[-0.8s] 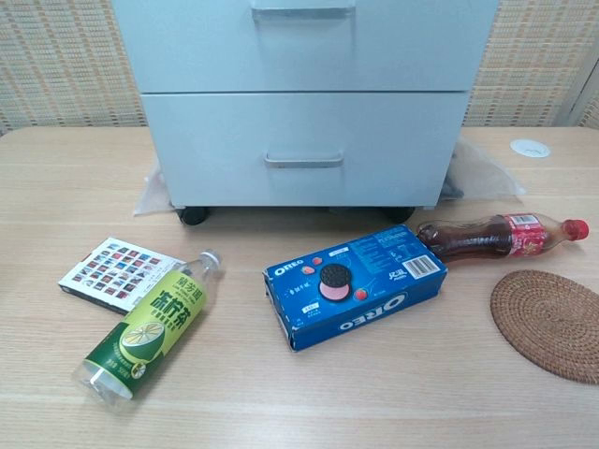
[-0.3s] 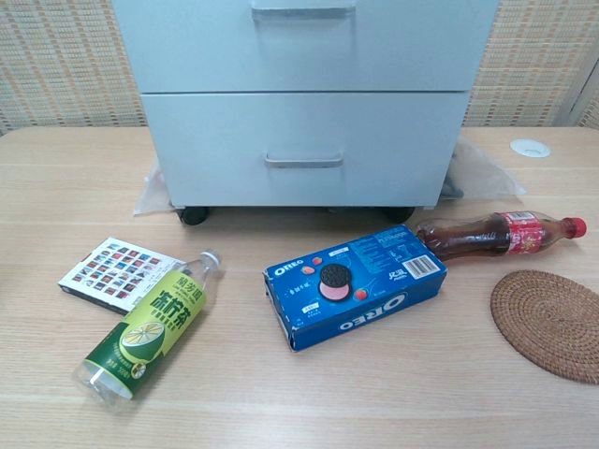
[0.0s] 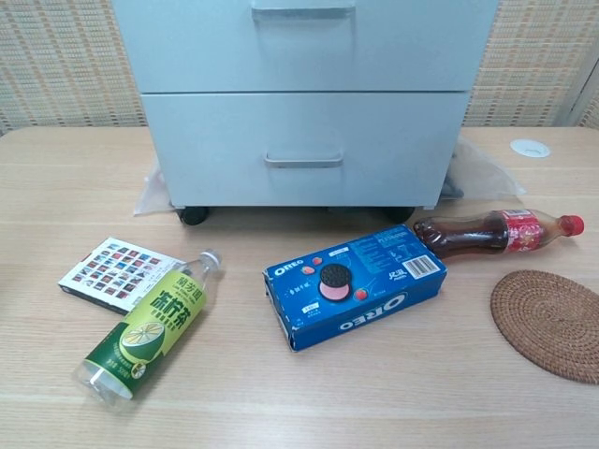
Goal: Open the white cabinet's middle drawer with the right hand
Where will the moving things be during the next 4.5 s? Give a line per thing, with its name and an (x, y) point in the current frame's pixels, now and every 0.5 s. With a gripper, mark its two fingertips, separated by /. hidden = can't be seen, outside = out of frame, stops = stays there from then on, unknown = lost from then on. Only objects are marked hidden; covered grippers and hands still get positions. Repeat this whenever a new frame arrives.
white drawer with handle: (305, 149) (305, 149) (305, 149) (305, 149) (305, 155) (305, 163) (305, 171) (305, 181) (304, 193) (304, 198)
right gripper: outside (421, 133)/(480, 178) (368, 146)/(418, 186) (325, 158)/(368, 194) (327, 170)/(371, 207) (331, 185)/(381, 223) (332, 199)/(387, 238) (333, 217)/(394, 259) (333, 240)/(405, 283) (390, 192)/(472, 248)

